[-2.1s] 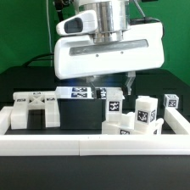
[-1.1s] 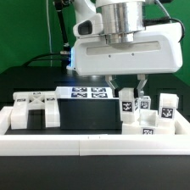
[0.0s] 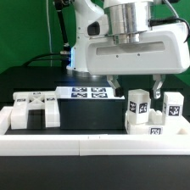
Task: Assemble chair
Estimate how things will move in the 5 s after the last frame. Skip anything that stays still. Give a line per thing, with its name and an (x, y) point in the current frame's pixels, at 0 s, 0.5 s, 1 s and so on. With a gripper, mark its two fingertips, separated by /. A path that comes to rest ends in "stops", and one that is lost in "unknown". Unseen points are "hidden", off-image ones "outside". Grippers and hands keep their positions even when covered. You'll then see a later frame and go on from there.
gripper: (121, 97)/(151, 97) (119, 98)/(153, 95) (121, 99)/(152, 95) (129, 98)/(143, 96) (129, 98)/(144, 97) (132, 97)/(145, 99) (134, 98)/(146, 99) (121, 99)/(155, 99) (120, 101)/(152, 98) (124, 102)/(153, 99) (132, 101)/(145, 100)

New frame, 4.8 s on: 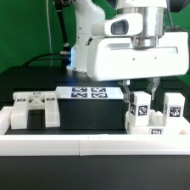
gripper: (131, 101)/(145, 100) (131, 101)/(146, 101) (135, 100)/(148, 102) (131, 99)/(153, 103) (120, 100)/(154, 102) (120, 101)/(152, 100) (121, 101)/(147, 100) (127, 101)/(142, 100) (132, 100)/(147, 101) (135, 99)/(146, 102) (128, 98)/(155, 103)

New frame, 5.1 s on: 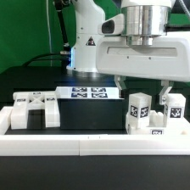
white chair seat: (154, 126) (154, 126) (154, 126) (154, 126) (152, 127) (143, 126) (141, 127) stops
white chair leg: (140, 110) (140, 110) (139, 110) (138, 111) (135, 110) (126, 109) (124, 109) stops
white chair leg: (175, 111) (175, 111) (174, 111) (173, 112) (171, 113) (161, 114) (159, 115) stops
gripper: (126, 98)/(157, 103) (123, 100)/(157, 101) (121, 102)/(152, 101) (130, 102)/(144, 101) (128, 101)/(144, 102) (120, 98)/(134, 101) (116, 93)/(142, 98) (116, 90)/(147, 95) (117, 95)/(148, 99) (121, 107)/(151, 112) (119, 109)/(149, 115)

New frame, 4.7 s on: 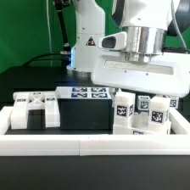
white chair seat: (142, 127) (142, 127) (142, 127) (140, 127) (135, 123) (131, 108) (122, 102) (113, 97) (106, 94) (100, 97) (98, 100)
white chair leg: (124, 110) (124, 110) (124, 110) (122, 110) (117, 106) (112, 89) (102, 87) (92, 88) (84, 93) (76, 100) (74, 110)
white chair leg: (159, 115) (159, 115) (159, 115) (157, 115) (152, 111) (148, 94) (138, 93) (126, 95) (116, 101) (106, 109) (102, 118)
gripper: (119, 109)/(149, 115) (118, 111)/(147, 117) (116, 118)/(144, 124) (124, 121)/(135, 123) (124, 120)/(135, 123) (117, 97)/(129, 99) (108, 93)/(120, 95) (100, 80)/(111, 83) (95, 76)/(106, 78) (87, 77)/(97, 80) (81, 82)/(92, 85)

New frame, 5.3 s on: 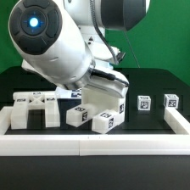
gripper: (74, 81)/(97, 88) (63, 89)/(91, 96) (53, 85)/(81, 93) (51, 93)/(81, 100) (46, 96)/(78, 102) (41, 96)/(74, 100) (26, 93)/(59, 94) (25, 94)/(57, 93) (32, 102)/(62, 101) (33, 104)/(62, 103) (36, 109)/(64, 108)

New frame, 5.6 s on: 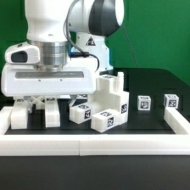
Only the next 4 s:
white chair backrest: (36, 108) (36, 108) (36, 108) (36, 108) (37, 108) (36, 99) (35, 84) (39, 79) (49, 68)
gripper: (35, 112)/(64, 111) (36, 114)/(64, 113) (36, 115)/(64, 113) (43, 114)/(60, 114) (45, 114)/(58, 114) (44, 103)/(57, 103) (44, 89)/(57, 88) (44, 88)/(57, 87) (51, 73)/(65, 73)

